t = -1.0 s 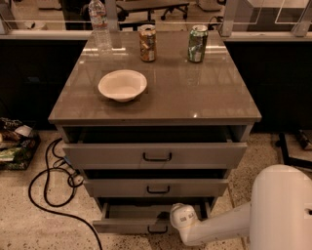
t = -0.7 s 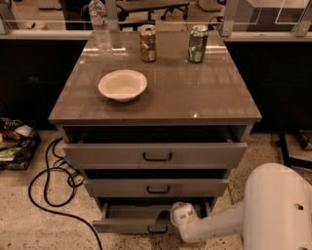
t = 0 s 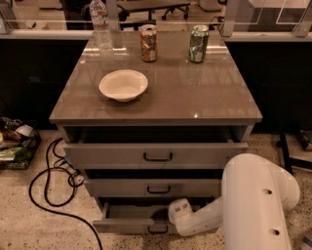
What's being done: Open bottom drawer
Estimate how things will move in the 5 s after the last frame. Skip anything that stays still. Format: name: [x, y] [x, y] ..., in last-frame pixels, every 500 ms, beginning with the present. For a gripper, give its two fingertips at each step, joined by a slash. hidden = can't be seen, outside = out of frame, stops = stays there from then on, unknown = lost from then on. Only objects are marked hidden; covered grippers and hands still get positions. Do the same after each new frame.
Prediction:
gray drawer with black handle: [156, 214] [156, 214] [156, 214] [156, 216] [156, 218] [156, 219] [156, 220] [156, 225] [156, 229] [156, 231] [156, 234]
white robot gripper: [175, 216]/[181, 216] [176, 217]/[182, 217] [178, 220]/[184, 220] [179, 222]/[185, 222] [180, 225]/[186, 225] [180, 227]/[186, 227] [181, 230]/[187, 230] [182, 237]/[188, 237] [184, 244]/[190, 244] outside outside

